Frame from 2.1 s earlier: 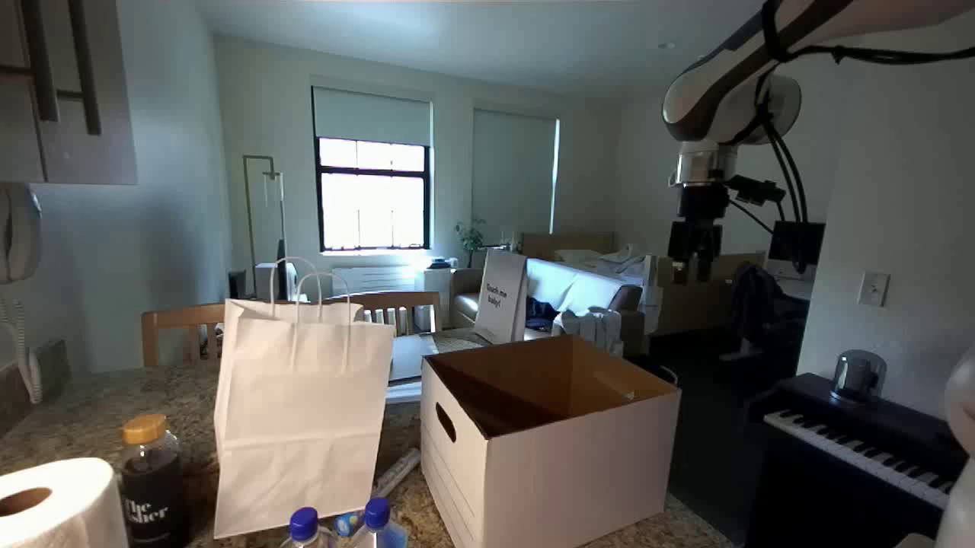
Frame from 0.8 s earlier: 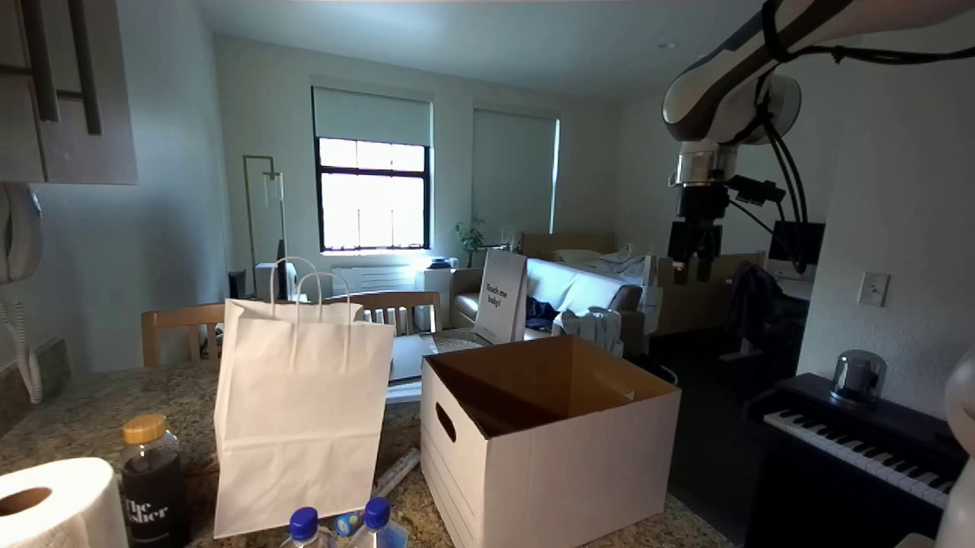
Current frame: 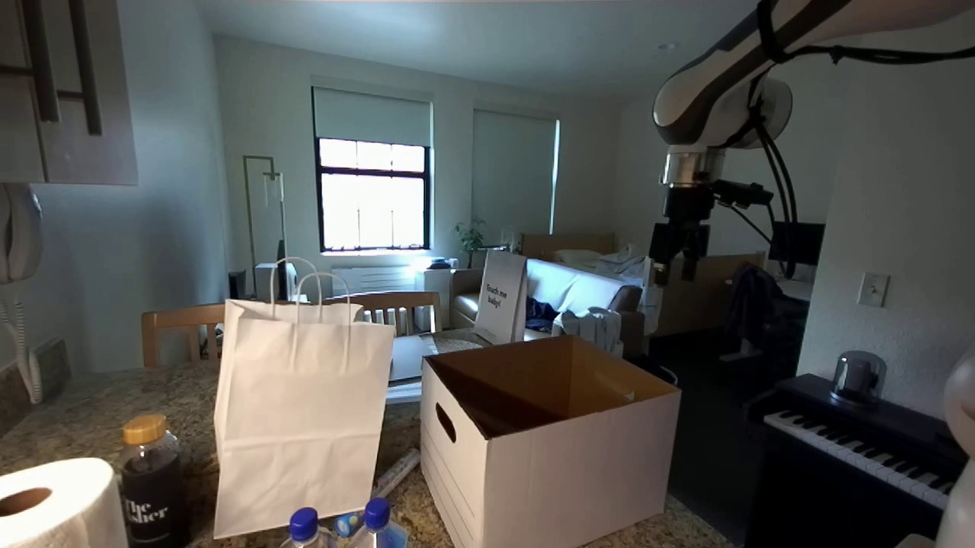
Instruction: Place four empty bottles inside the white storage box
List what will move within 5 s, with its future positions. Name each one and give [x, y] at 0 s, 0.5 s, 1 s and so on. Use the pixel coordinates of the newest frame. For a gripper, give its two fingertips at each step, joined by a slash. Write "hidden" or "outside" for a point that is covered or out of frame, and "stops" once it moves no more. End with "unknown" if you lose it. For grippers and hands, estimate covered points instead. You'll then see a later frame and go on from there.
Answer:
gripper: [687, 281]/[661, 285] [656, 295]/[622, 303] [622, 297]/[586, 309] [571, 311]/[530, 325] [497, 340]/[447, 356] [418, 405]/[353, 432] [404, 460]/[333, 490] [416, 471]/[348, 498] [414, 489]/[346, 518] [408, 491]/[339, 519] [409, 496]/[340, 523]

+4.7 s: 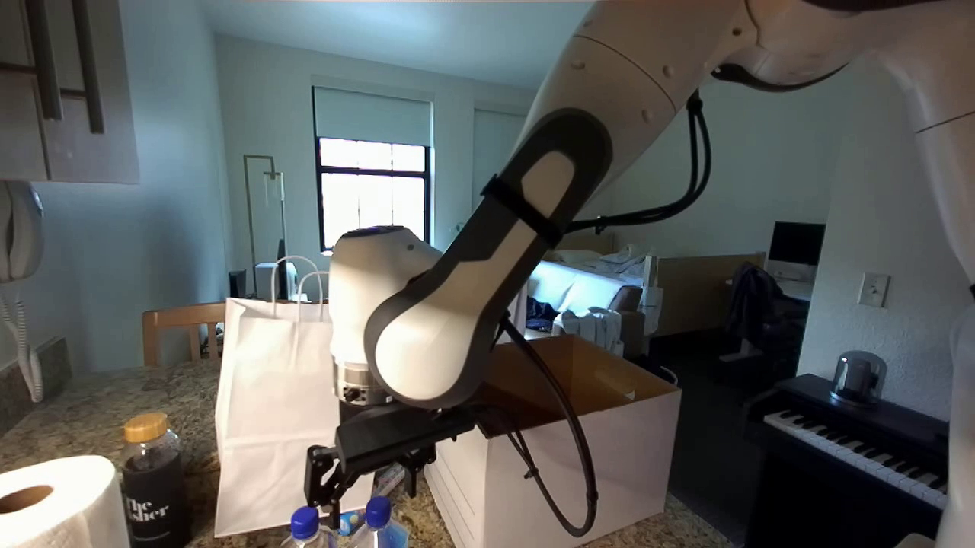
clear plastic bottle with blue cap: [379, 531] [379, 531] [379, 531] [373, 501] [367, 470] [371, 339] [458, 218] [540, 242] [558, 316] [559, 367] [559, 398]
gripper: [408, 493]/[339, 521] [404, 505]/[347, 528] [390, 516]/[365, 526] [386, 518]/[361, 528] [376, 459]/[350, 471] [371, 281]/[341, 284] [480, 153]/[456, 149] [566, 196]/[547, 192] [575, 289]/[559, 285] [573, 343]/[559, 338] [566, 373]/[554, 369]

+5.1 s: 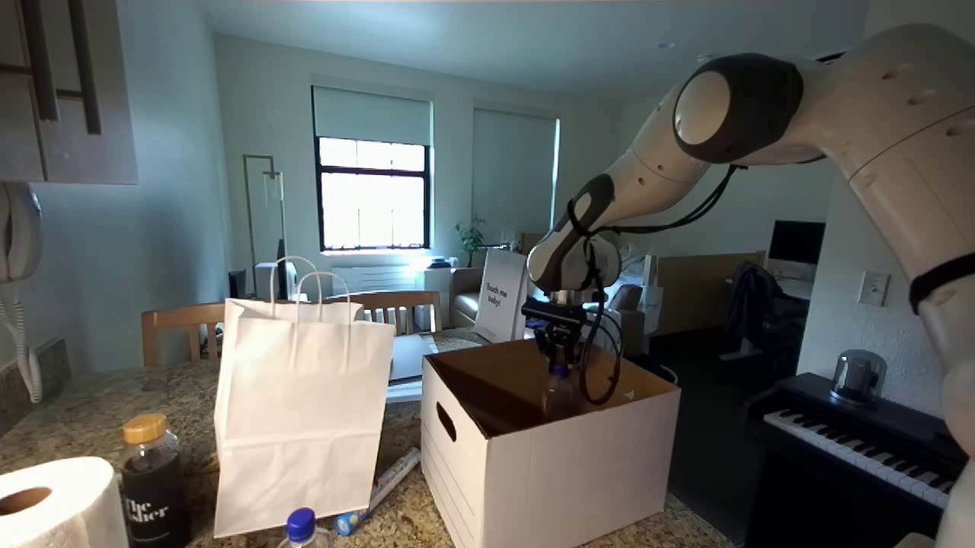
gripper: [566, 377]/[553, 373] [576, 379]/[550, 372] [571, 340]/[534, 332] [555, 276]/[513, 269] [517, 230]/[460, 231] [406, 241]/[324, 248] [344, 320]/[259, 330] [324, 396]/[242, 412] [336, 447]/[257, 467] [354, 487]/[277, 511] [354, 500]/[276, 524]

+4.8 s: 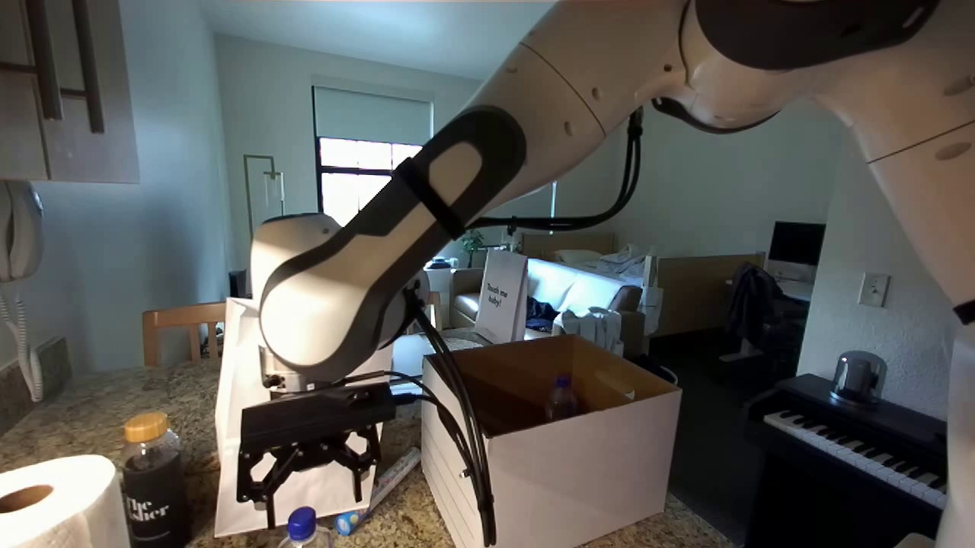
clear plastic bottle with blue cap: [306, 534] [306, 534] [306, 534] [308, 523] [310, 511] [322, 459] [404, 333] [507, 270] [550, 307] [554, 384] [546, 412]
gripper: [354, 497]/[277, 521] [356, 501]/[280, 525] [344, 507]/[287, 526] [322, 523]/[294, 532] [317, 520]/[288, 528] [329, 409]/[298, 415] [418, 268]/[388, 269] [536, 214]/[513, 212] [579, 272]/[562, 267] [572, 360]/[557, 354] [562, 402]/[546, 396]

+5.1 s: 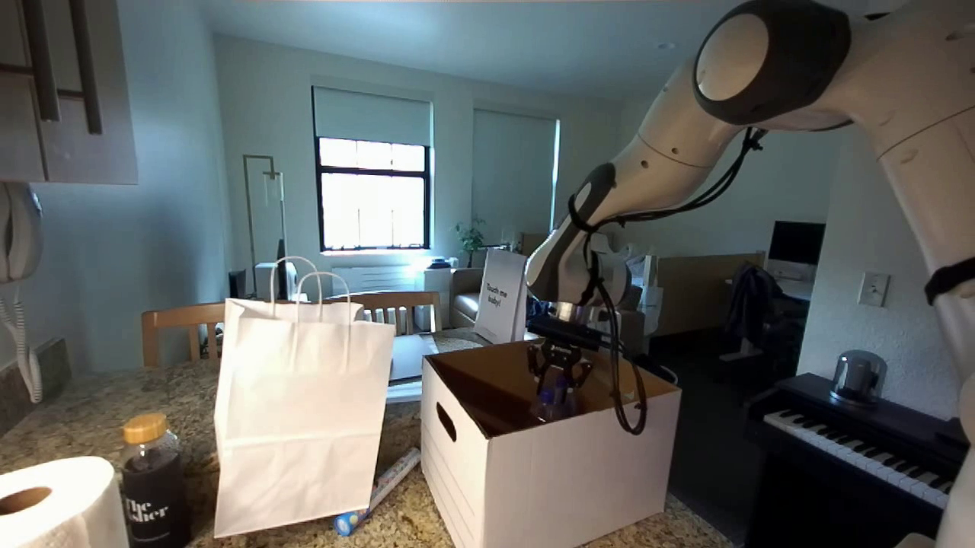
gripper: [562, 401]/[540, 394] [561, 374]/[523, 360] [557, 313]/[513, 303] [520, 275]/[467, 275] [403, 285]/[320, 305] [308, 344]/[209, 387] [261, 483]/[156, 544] [259, 537]/outside [277, 546]/outside outside outside

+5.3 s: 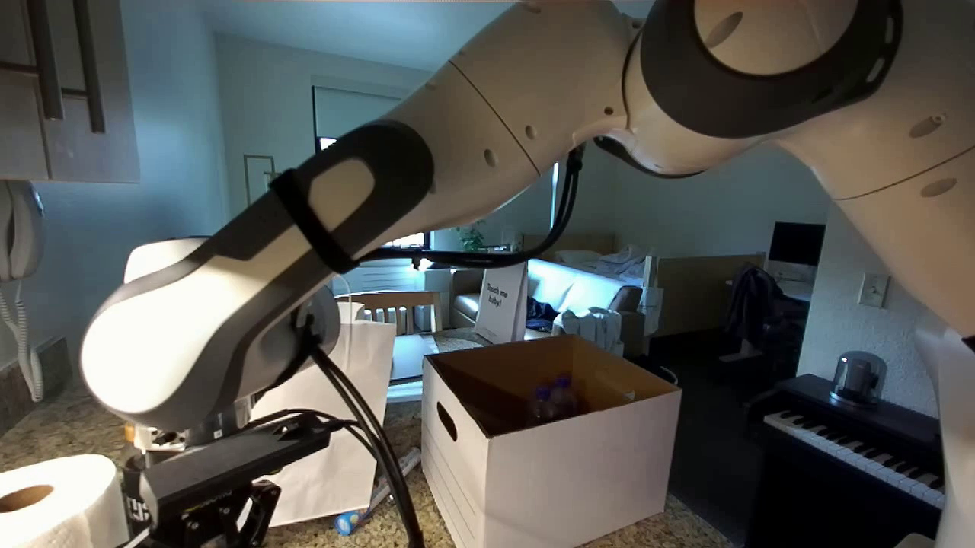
clear plastic bottle with blue cap: hidden hidden hidden hidden hidden [259, 485] [367, 391] [476, 297] [513, 332] [545, 377] [568, 409]
gripper: outside outside outside outside outside [265, 426]/[231, 441] [360, 299]/[331, 303] [493, 251]/[470, 250] [582, 296]/[564, 292] [589, 369]/[572, 365] [577, 392]/[561, 388]

